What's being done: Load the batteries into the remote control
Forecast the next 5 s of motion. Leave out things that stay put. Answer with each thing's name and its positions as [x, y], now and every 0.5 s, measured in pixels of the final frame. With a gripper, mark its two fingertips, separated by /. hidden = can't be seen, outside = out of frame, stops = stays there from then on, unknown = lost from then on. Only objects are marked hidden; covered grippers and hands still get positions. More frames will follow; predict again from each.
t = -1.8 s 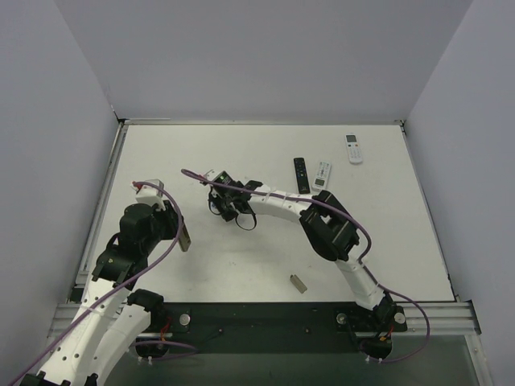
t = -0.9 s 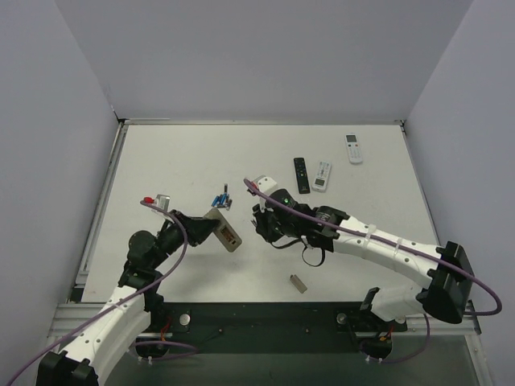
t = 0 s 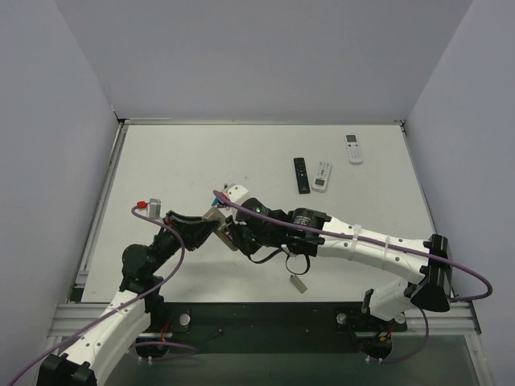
beige remote control: [223, 228] [223, 230] [224, 230] [224, 231] [224, 230] [224, 230] [224, 229] [230, 232] [234, 238] [236, 243] [237, 244]
dark battery: hidden hidden hidden hidden hidden hidden hidden [235, 236] [237, 240] [239, 245] [239, 247]
robot's left gripper: [216, 217]/[218, 220] [217, 218]/[218, 221] [219, 219]/[221, 221] [220, 219]/[221, 221] [219, 217]/[219, 218] [218, 217]/[218, 216] [218, 218]/[217, 216] [222, 221]/[221, 219] [226, 227]/[226, 224] [229, 232]/[229, 229] [230, 232]/[229, 229]
robot's right gripper: [234, 243]/[234, 243] [232, 245]/[232, 245] [233, 244]/[233, 244] [233, 244]/[234, 242] [229, 242]/[232, 240] [226, 242]/[232, 236] [224, 241]/[235, 229] [240, 225]/[249, 210] [247, 248]/[248, 227] [242, 250]/[240, 240] [240, 254]/[239, 248]

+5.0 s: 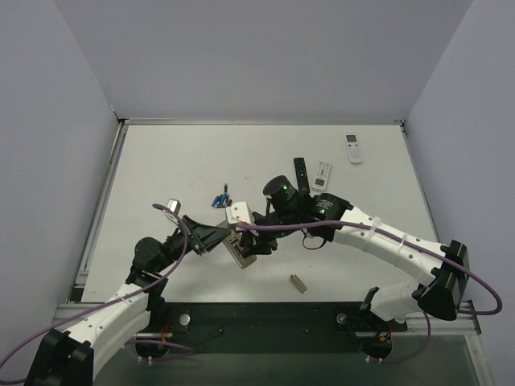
beige remote control: [237, 244] [237, 244] [237, 244] [236, 244] [235, 242] [233, 242] [225, 238] [207, 238] [194, 233] [189, 231] [188, 231]
dark battery: [239, 247] [239, 247] [238, 247] [238, 247] hidden [236, 246] [229, 242] [211, 242] [199, 237] [194, 235] [193, 235]
robot's left gripper: [230, 232]/[229, 229] [230, 231]/[229, 229] [230, 231]/[229, 229] [229, 231]/[229, 229] [228, 230]/[228, 227] [229, 231]/[229, 228] [224, 228]/[226, 227] [197, 228]/[202, 226] [181, 220]/[188, 220] stops
robot's right gripper: [240, 254]/[239, 249] [239, 255]/[238, 251] [238, 256]/[238, 253] [237, 255]/[236, 253] [236, 253]/[236, 251] [229, 244]/[229, 244] [228, 242]/[230, 232] [239, 201]/[248, 195] [235, 201]/[243, 199] [233, 198]/[239, 197] [229, 195]/[235, 195]

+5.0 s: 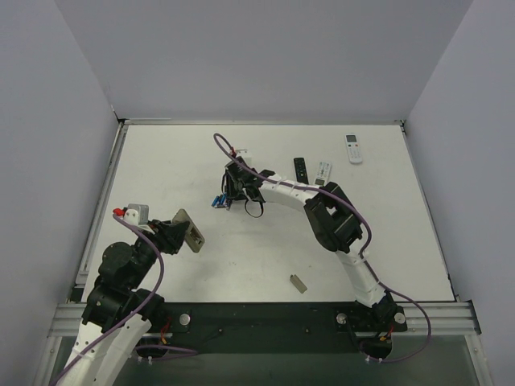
robot's right gripper: [228, 195]/[235, 195] [227, 197]/[232, 196] [228, 201]/[232, 200] [230, 204]/[238, 202] [232, 208]/[242, 205] [238, 209]/[244, 206] [255, 218]/[255, 218] [288, 233]/[288, 233] [287, 241]/[291, 240] [285, 242]/[290, 241] [285, 231]/[292, 230]

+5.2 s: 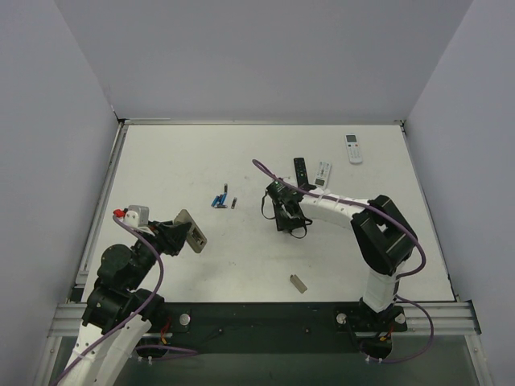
beige remote control: [191, 231] [190, 231] [190, 231] [190, 231] [189, 231] [189, 232] [189, 232] [188, 232] [191, 232] [205, 236] [216, 234]
dark battery: [196, 235] [195, 235] [195, 235] [195, 235] [194, 235] [194, 236] [194, 236] [193, 236] [196, 236] [209, 240] [221, 238]
robot's left gripper: [183, 221]/[189, 222] [182, 221]/[189, 222] [182, 221]/[189, 222] [182, 221]/[189, 222] [181, 221]/[188, 223] [181, 222]/[188, 223] [181, 221]/[187, 223] [181, 221]/[187, 223] [183, 222]/[189, 223] [197, 225]/[202, 227] [210, 222]/[213, 223]
robot's right gripper: [284, 230]/[290, 229] [290, 229]/[290, 229] [298, 240]/[299, 241] [284, 236]/[299, 244] [282, 235]/[295, 223] [293, 245]/[295, 231] [293, 248]/[295, 236] [292, 244]/[293, 240] [288, 237]/[288, 237] [270, 214]/[271, 213] [234, 223]/[234, 222]

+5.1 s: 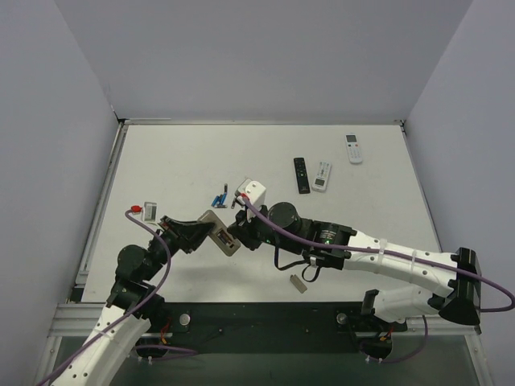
beige remote control: [219, 233] [219, 234] [219, 234] [219, 234] [220, 235] [224, 238] [230, 242] [231, 243] stops
dark battery: [224, 237] [224, 238] [224, 238] hidden hidden hidden [231, 247] stops
robot's left gripper: [211, 221]/[213, 222] [212, 221]/[214, 222] [213, 223]/[215, 224] [212, 222]/[213, 223] [212, 222]/[213, 223] [218, 226]/[219, 227] [224, 228]/[226, 228] stops
robot's right gripper: [228, 228]/[229, 227] [222, 227]/[223, 227] [220, 231]/[221, 231] [220, 234]/[223, 231] [220, 235]/[225, 229] [233, 228]/[242, 208] [242, 243]/[243, 226] [235, 245]/[234, 234] [233, 245]/[232, 238] [229, 245]/[228, 240] [228, 244]/[228, 241]

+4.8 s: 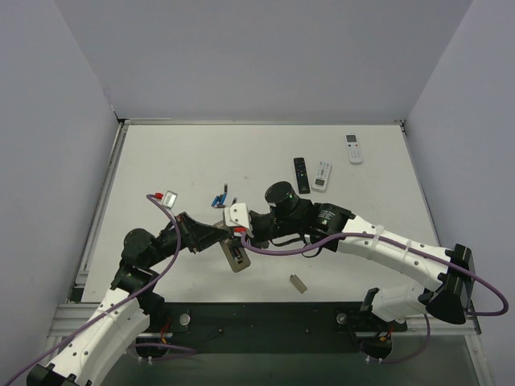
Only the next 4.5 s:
beige remote control: [232, 245] [232, 244] [232, 243] [231, 241] [229, 240] [227, 238] [226, 235] [224, 234] stops
dark battery: [233, 251] [233, 250] [234, 249] [234, 246] [231, 244] hidden [229, 239] stops
dark battery: [237, 250] [237, 249] [237, 248] [237, 246] [234, 244] hidden [232, 237] [230, 237] stops
robot's left gripper: [227, 230]/[228, 231] [227, 229]/[227, 229] [226, 228]/[226, 228] [225, 226]/[225, 226] [224, 225]/[224, 225] [223, 224]/[223, 223] [220, 221]/[221, 220] [218, 223]/[219, 222] [215, 225]/[217, 226] [213, 224]/[215, 224]
robot's right gripper: [228, 244]/[228, 241] [229, 244]/[229, 242] [229, 243]/[229, 243] [231, 241]/[231, 239] [228, 238]/[228, 238] [226, 239]/[226, 238] [224, 233]/[224, 233] [224, 234]/[224, 234] [221, 235]/[222, 234] [226, 239]/[227, 237]

